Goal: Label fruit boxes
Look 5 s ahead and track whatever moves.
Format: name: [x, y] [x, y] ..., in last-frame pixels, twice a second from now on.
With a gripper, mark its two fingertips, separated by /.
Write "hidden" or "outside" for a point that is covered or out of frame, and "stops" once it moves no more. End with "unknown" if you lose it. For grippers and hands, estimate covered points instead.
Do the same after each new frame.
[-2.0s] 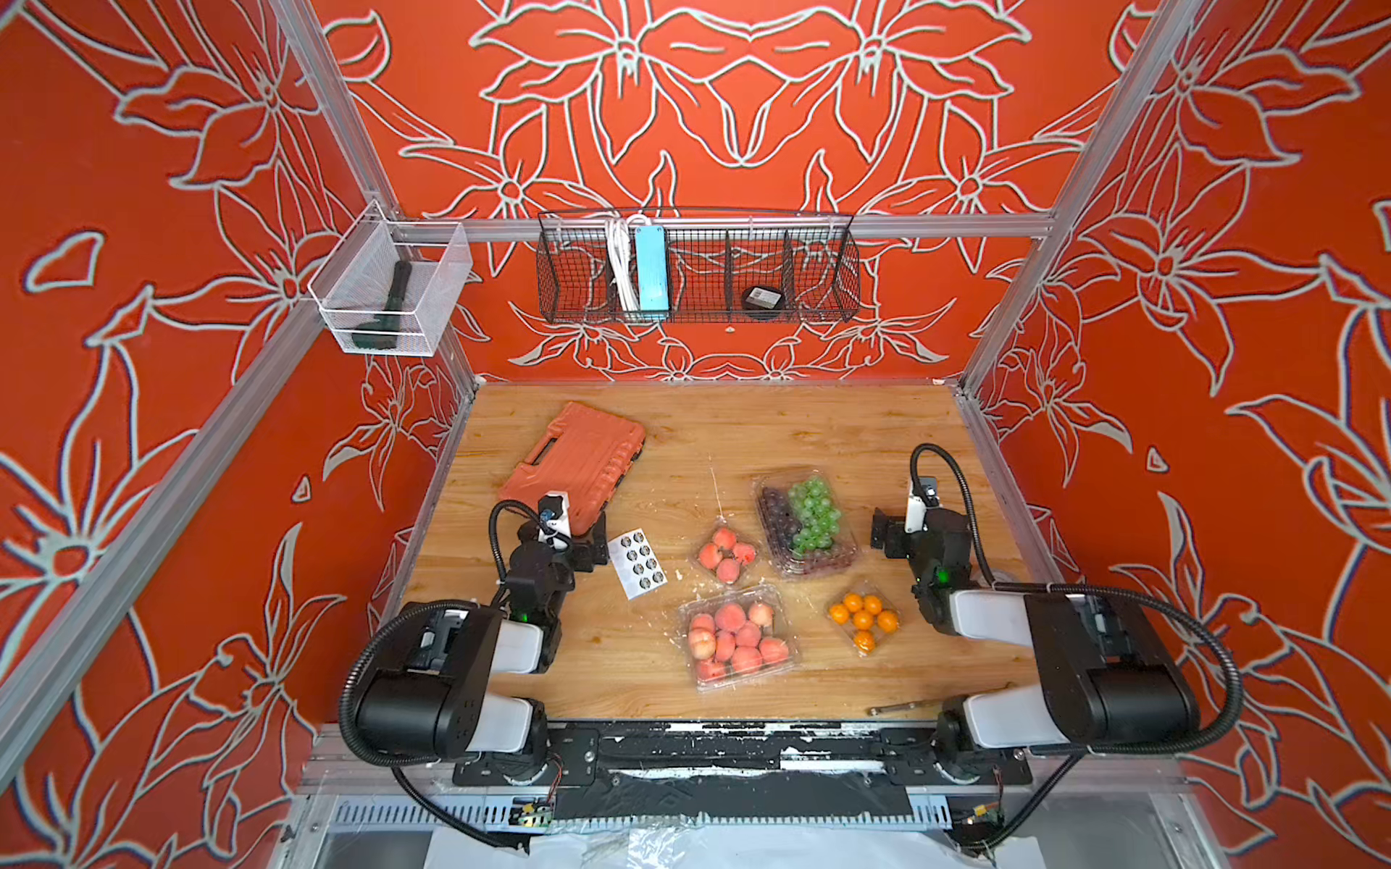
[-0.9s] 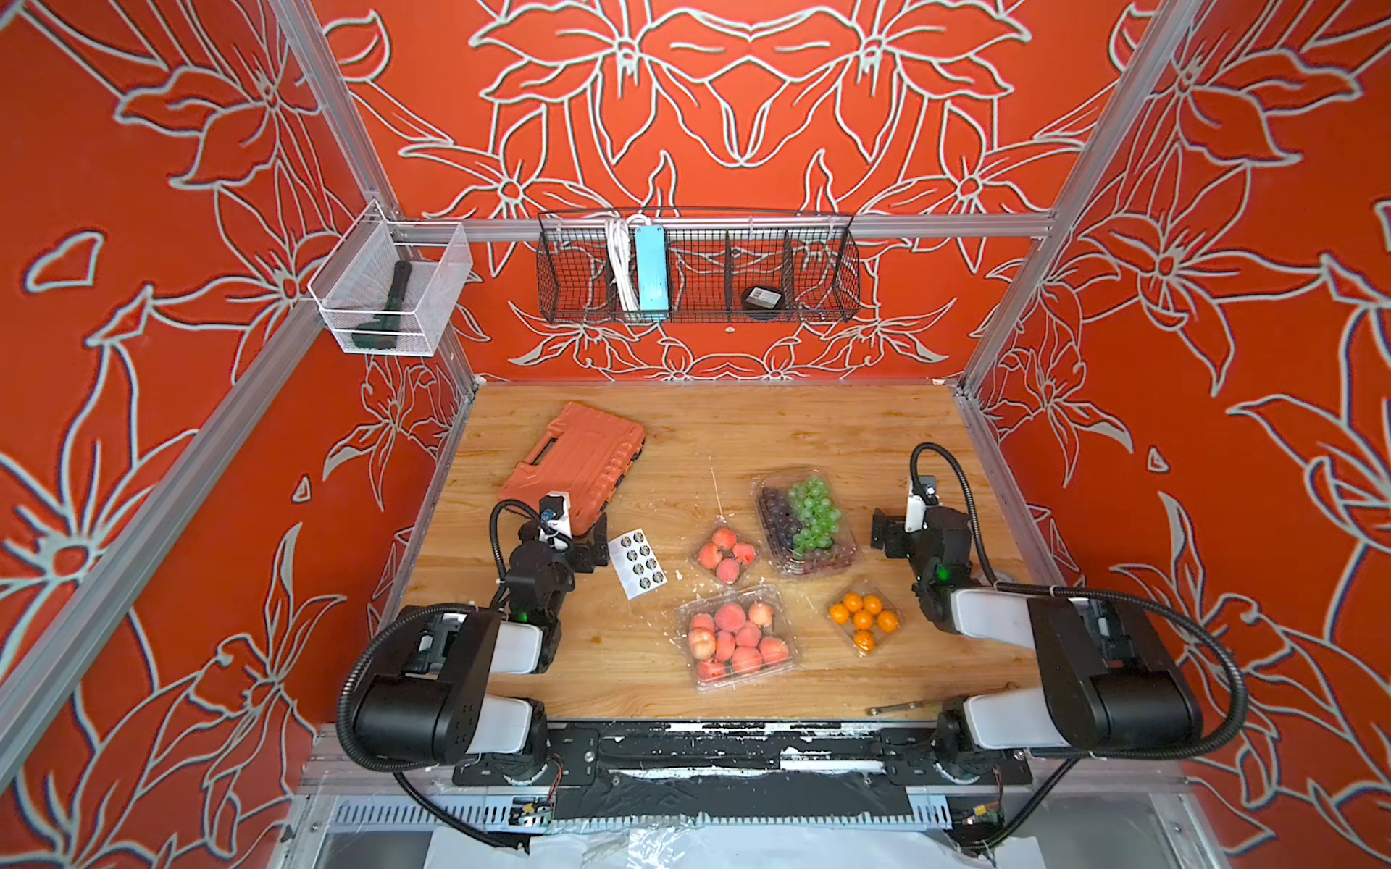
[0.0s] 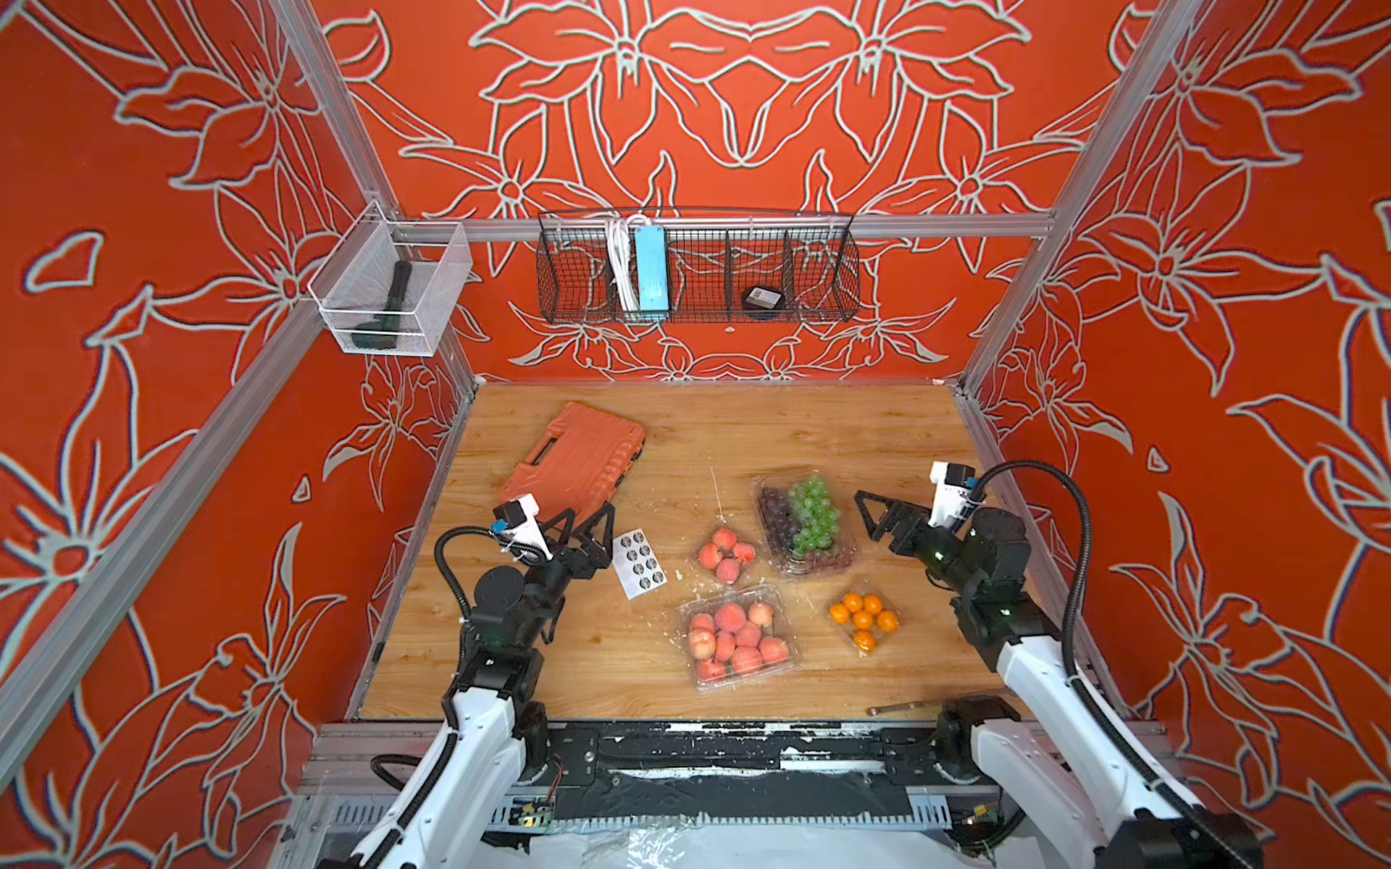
white sticker sheet: [637, 563] [637, 563] [637, 563] hidden hidden hidden hidden hidden [706, 532] stops
robot's left gripper: [573, 510]/[610, 507] [610, 559]/[658, 551] [610, 565]/[661, 557] [608, 571]/[658, 562] [617, 563]/[647, 556] [629, 559]/[637, 557] [637, 557]/[637, 557] [674, 516]/[675, 516] [707, 531]/[707, 531] [711, 530]/[712, 531] [705, 520]/[721, 539]
robot's right gripper: [859, 494]/[892, 503] [830, 501]/[870, 506] [830, 511]/[871, 516] [826, 518]/[865, 522] [833, 524]/[871, 526] [835, 524]/[872, 526] [830, 525]/[863, 525] [795, 494]/[815, 484] [735, 515]/[740, 490] [718, 518]/[719, 506] [718, 517]/[718, 517]

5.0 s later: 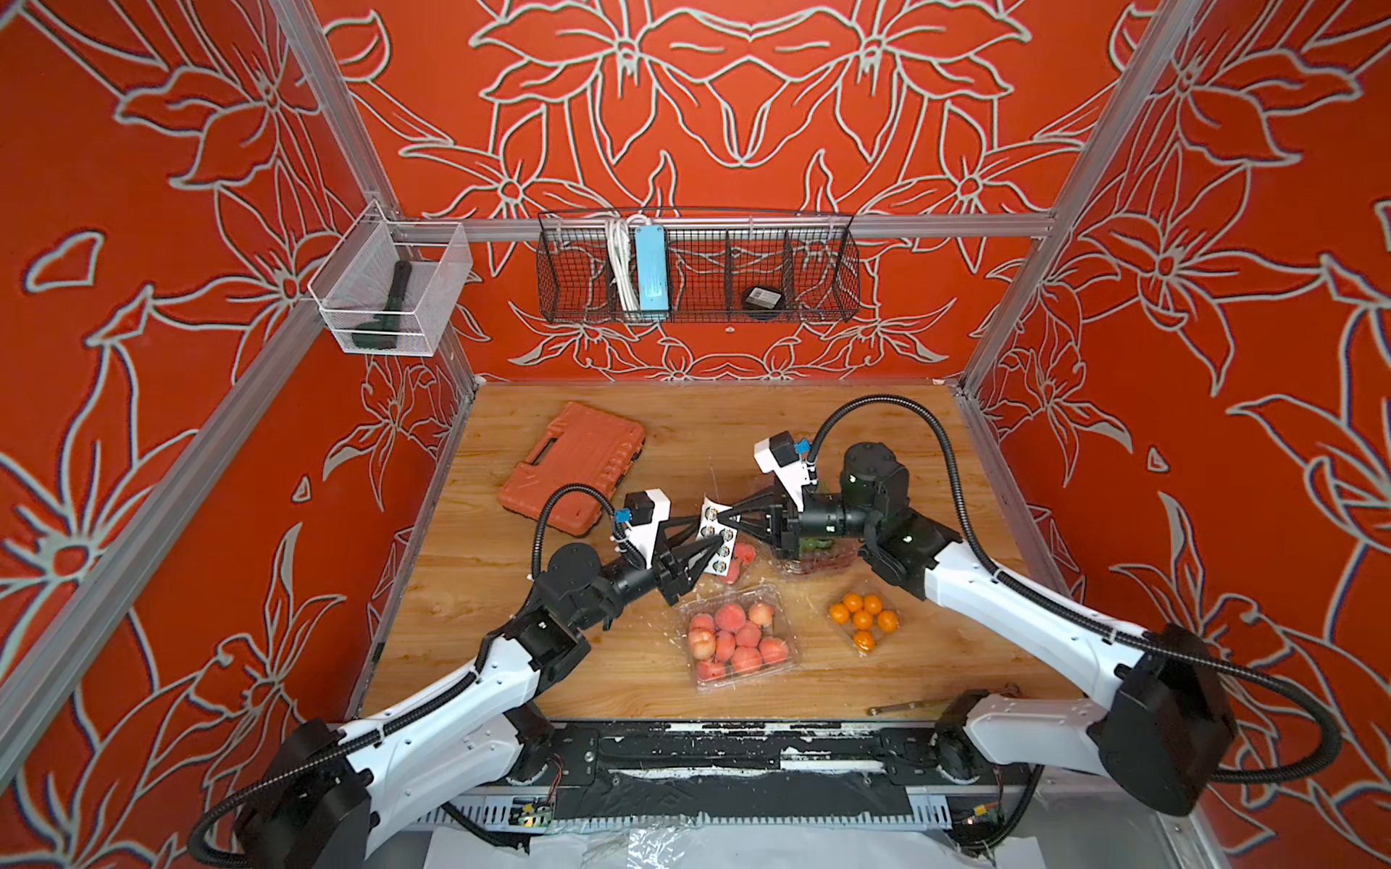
white sticker sheet: [715, 539] [750, 547] [747, 560] [742, 557] [741, 553] [744, 558] stops
robot's left gripper: [705, 520]/[721, 539] [728, 513]/[738, 577] [743, 533]/[744, 563] [744, 544]/[744, 545] [743, 545]/[743, 545] [741, 543]/[741, 544] [740, 540]/[741, 550] [740, 550]/[740, 554] [739, 555]/[739, 556] [742, 552]/[742, 553] [746, 540]/[746, 541]
robot's right gripper: [718, 517]/[718, 517] [762, 535]/[762, 533] [761, 542]/[761, 541] [760, 539]/[759, 538] [765, 541]/[762, 520] [757, 537]/[755, 531] [753, 539]/[753, 538] [754, 544]/[753, 543] [754, 544]/[754, 542] [748, 538]/[747, 537] [745, 534]/[745, 533]

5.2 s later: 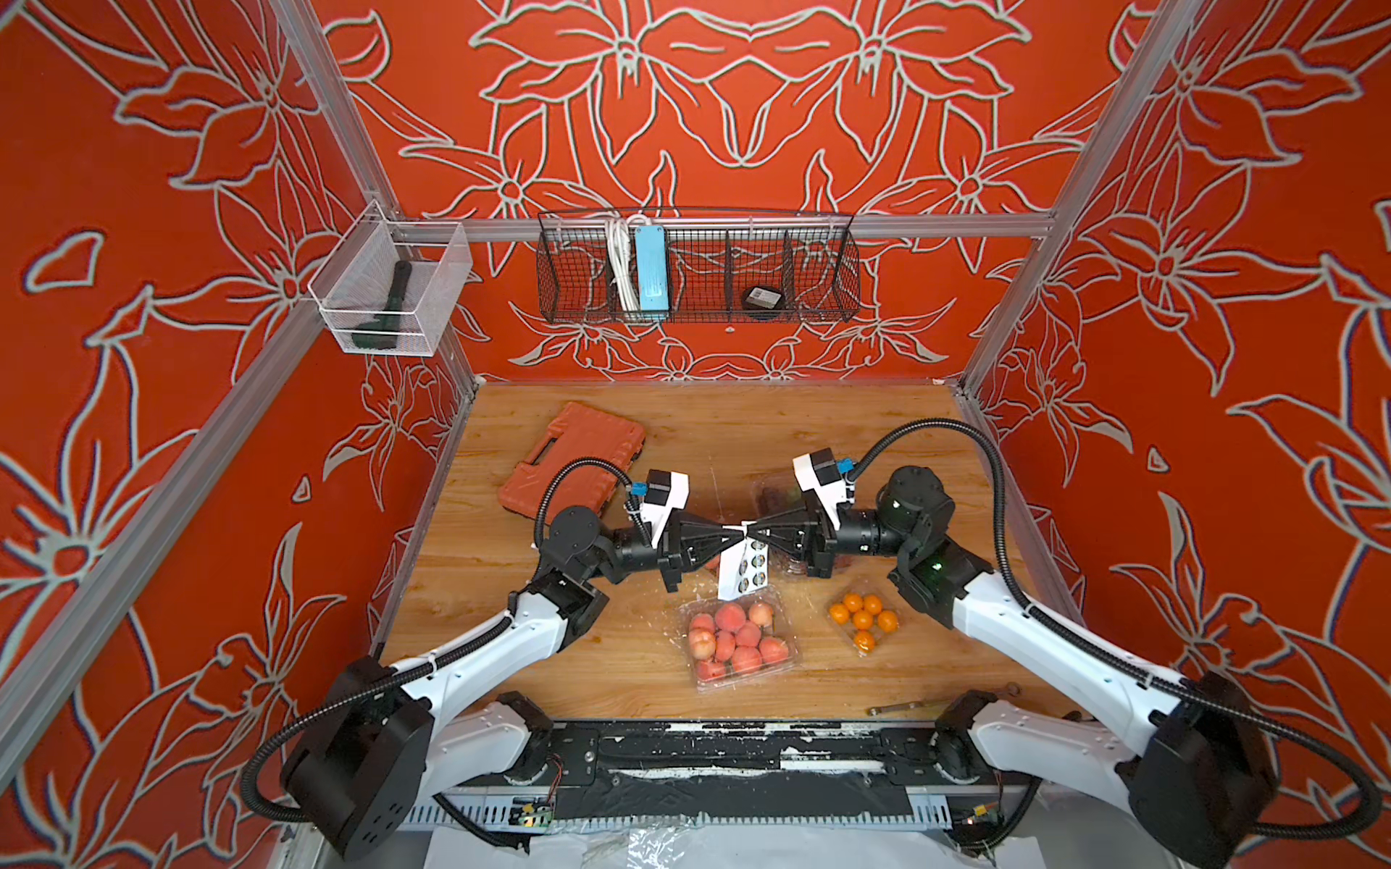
white sticker sheet: [743, 565] [741, 564] [739, 562] [739, 557] [739, 553] [737, 558] [737, 561] [739, 565] [733, 539] [727, 514] [724, 508]
robot's left gripper: [741, 533]/[741, 534] [737, 529]/[738, 530] [730, 526]/[731, 531] [727, 519]/[733, 539] [729, 517]/[736, 539] [729, 515]/[738, 541] [732, 527]/[738, 563] [734, 555]/[734, 558] [725, 518]/[725, 519] [722, 502]/[722, 503] [724, 505]/[725, 506]
robot's right gripper: [745, 532]/[745, 530] [745, 531]/[745, 530] [746, 528]/[746, 527] [745, 528]/[745, 527] [745, 530]/[745, 529] [742, 533]/[742, 532] [744, 535]/[744, 534] [747, 539]/[747, 538] [762, 502]/[784, 482] [726, 501]/[746, 484] [718, 489]/[730, 480]

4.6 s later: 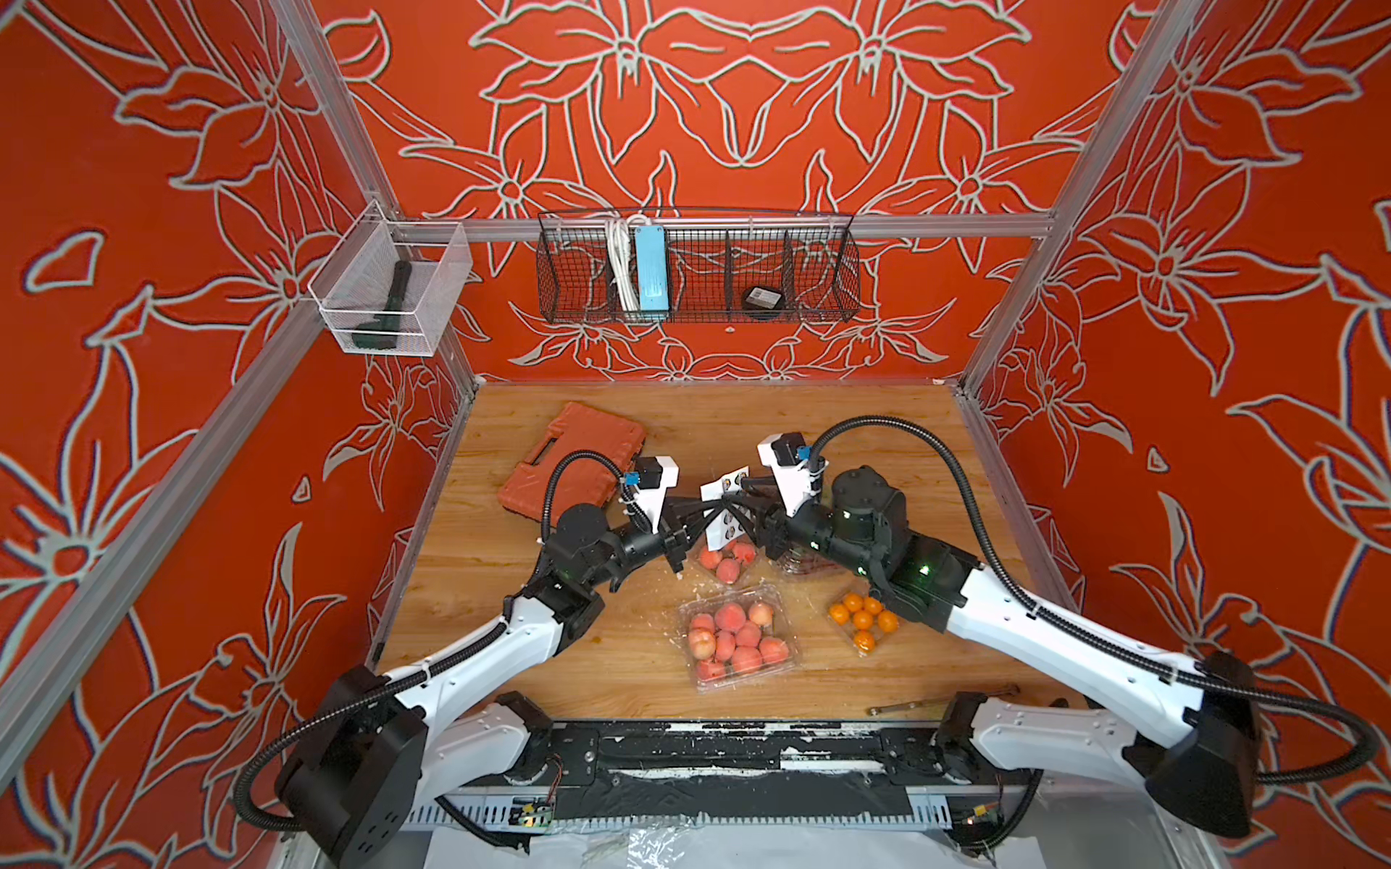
white sticker sheet: [726, 508] [724, 508] [728, 513] [701, 534] [674, 555] [648, 576] [646, 574] [647, 575] [648, 576] [648, 576] hidden
robot's left gripper: [722, 503]/[723, 503] [724, 505]/[724, 505] [724, 506]/[724, 506] [719, 503]/[720, 503] [661, 534]/[662, 534] [630, 566]/[637, 565] [619, 565]/[637, 563] [604, 563]/[646, 557] [607, 558]/[650, 552] stops
robot's right gripper: [723, 498]/[741, 484] [720, 488]/[730, 481] [733, 485]/[734, 484] [750, 490]/[751, 489] [733, 518]/[734, 517] [731, 547]/[732, 546] [721, 556]/[722, 555] [711, 555]/[725, 546] [721, 556]/[722, 556] [720, 558]/[723, 556] [713, 535]/[750, 509]

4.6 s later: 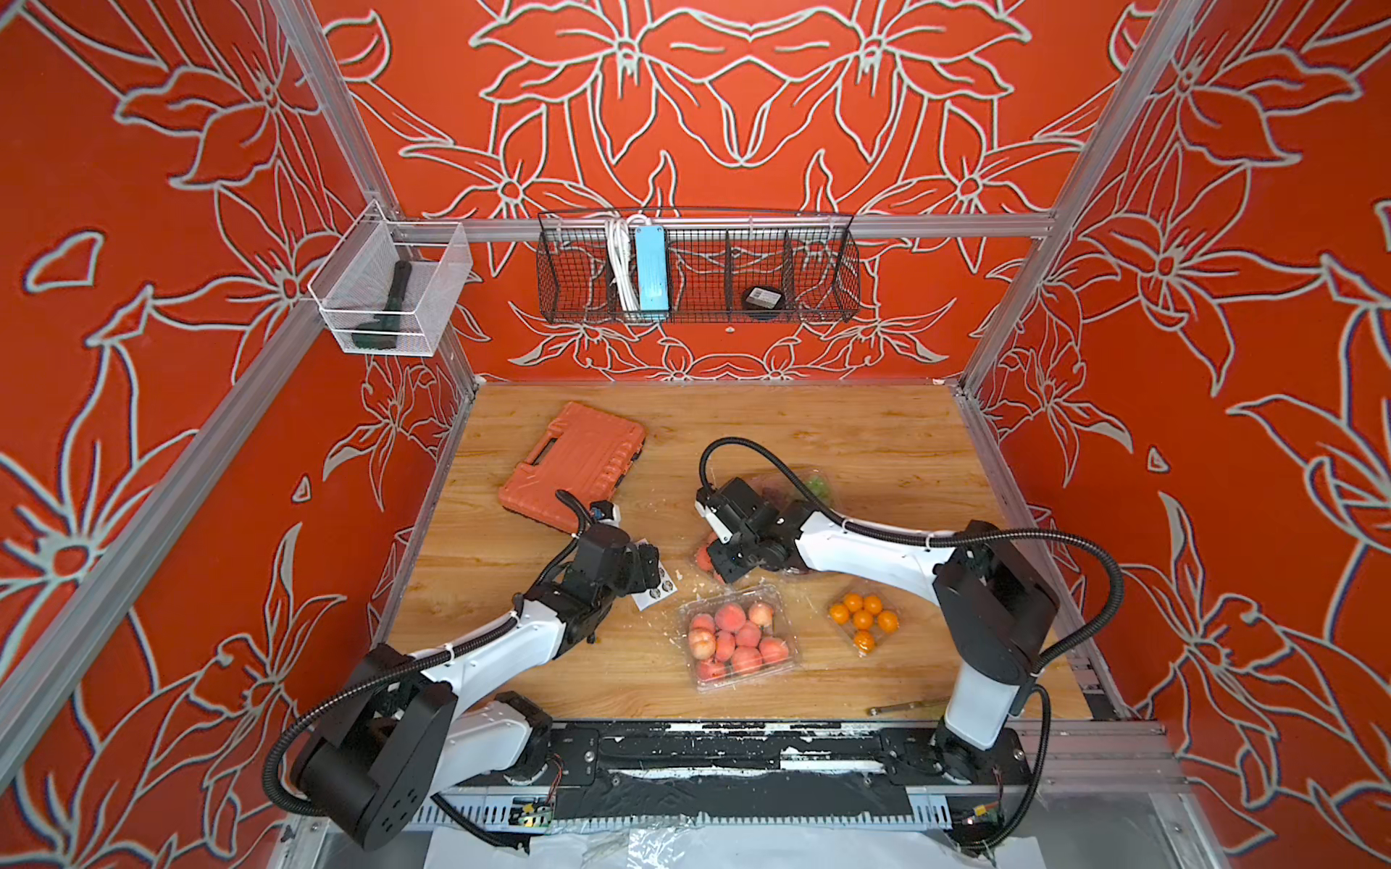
white sticker sheet: [648, 576] hidden hidden hidden hidden hidden hidden [630, 545] [662, 530] [695, 516] [711, 515]
robot's left gripper: [612, 557]/[655, 552] [611, 562]/[661, 556] [614, 573]/[664, 564] [597, 595]/[632, 587] [592, 591]/[643, 578] [597, 594]/[649, 585] [606, 592]/[638, 585] [614, 592]/[623, 590] [656, 524]/[667, 526] [695, 515]/[704, 522] [698, 516]/[707, 524]
robot's right gripper: [716, 560]/[726, 553] [722, 530]/[760, 503] [742, 548]/[781, 518] [756, 559]/[793, 529] [758, 558]/[797, 528] [754, 563]/[796, 530] [757, 565]/[798, 531] [759, 567]/[799, 533] [732, 561]/[762, 521] [721, 519]/[735, 490] [713, 499]/[716, 489]

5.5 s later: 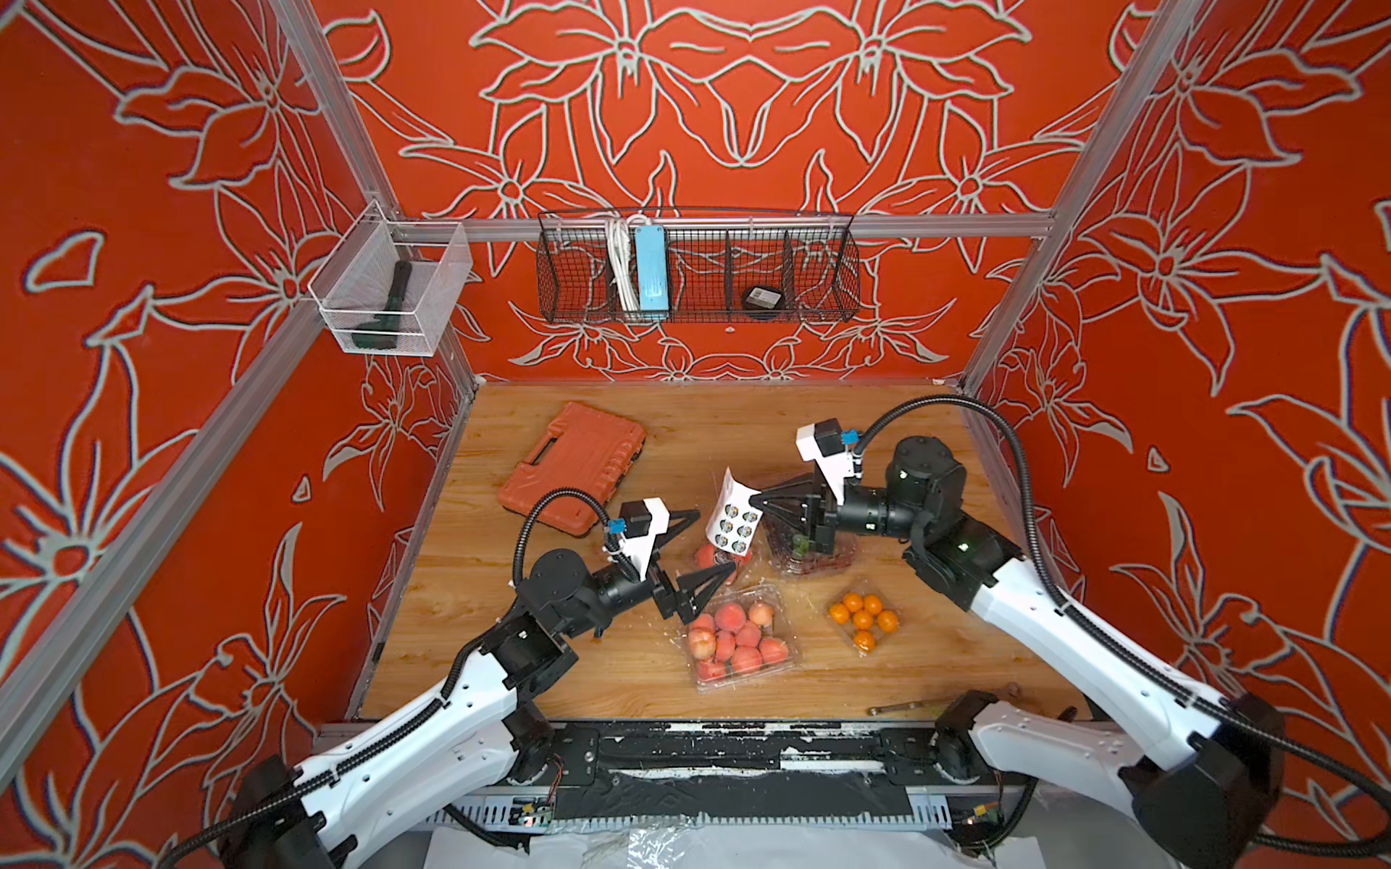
white sticker sheet: [735, 515] [748, 567] [743, 569] [741, 566] stops
robot's left gripper: [700, 515]/[732, 564] [722, 504]/[747, 567] [743, 540]/[747, 563] [748, 540]/[750, 554] [749, 538]/[749, 539] stops
robot's right gripper: [749, 501]/[750, 500] [766, 551]/[765, 550] [763, 553]/[763, 552] [763, 553]/[763, 552] [768, 560]/[764, 537] [773, 535]/[772, 526] [768, 532]/[767, 531] stops

